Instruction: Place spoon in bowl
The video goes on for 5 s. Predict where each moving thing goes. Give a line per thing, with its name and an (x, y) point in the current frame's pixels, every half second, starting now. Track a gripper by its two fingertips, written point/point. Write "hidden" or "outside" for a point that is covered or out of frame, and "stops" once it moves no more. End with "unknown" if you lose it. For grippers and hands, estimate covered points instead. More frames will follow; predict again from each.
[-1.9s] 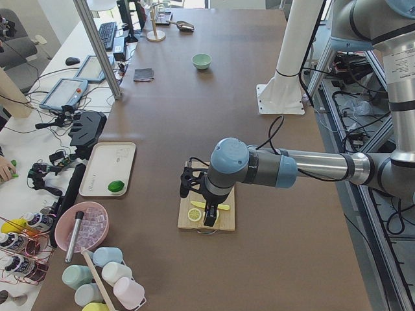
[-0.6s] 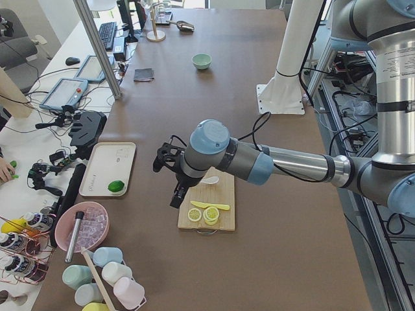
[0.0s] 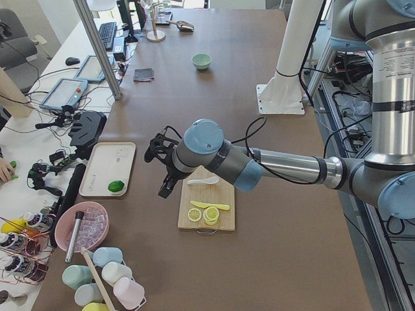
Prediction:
green bowl: (202, 62) (202, 62) (201, 62) (203, 69) (206, 83) (207, 92) (207, 96) stops
robot's left gripper: (163, 190)/(175, 169) (169, 185)/(181, 163) (169, 184)/(181, 163) (169, 184)/(182, 163) (170, 183)/(182, 162) (171, 181)/(182, 160) (174, 179)/(182, 157) (189, 178)/(190, 157) (198, 182)/(196, 164) (197, 187)/(196, 173) (196, 187)/(195, 177)
robot's right gripper: (204, 13)/(205, 10) (202, 47)/(205, 43) (204, 60)/(207, 56) (204, 64)/(205, 64) (206, 79)/(206, 79) (209, 94)/(209, 94) (201, 87)/(205, 82) (193, 49)/(197, 44) (192, 15)/(194, 10) (196, 3)/outside (196, 2)/outside

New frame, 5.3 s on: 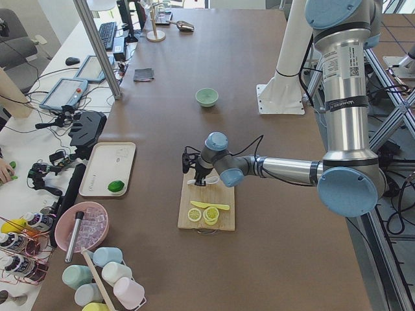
white spoon: (204, 181) (198, 152) (191, 124) (193, 106) (202, 99) stops
robot's left gripper: (196, 185)/(196, 180) (193, 174)/(193, 171) (181, 133)/(181, 130) (189, 99)/(188, 97) (197, 95)/(196, 93) (201, 97)/(197, 85) (201, 109)/(200, 96) (189, 145)/(193, 130) (182, 180)/(191, 162) (188, 201)/(198, 181) (197, 223)/(203, 200)
robot's right gripper: (196, 2)/outside (196, 2)/outside (197, 2)/outside (198, 3)/outside (198, 3)/outside (198, 3)/outside (201, 3)/outside (207, 0)/outside outside outside outside

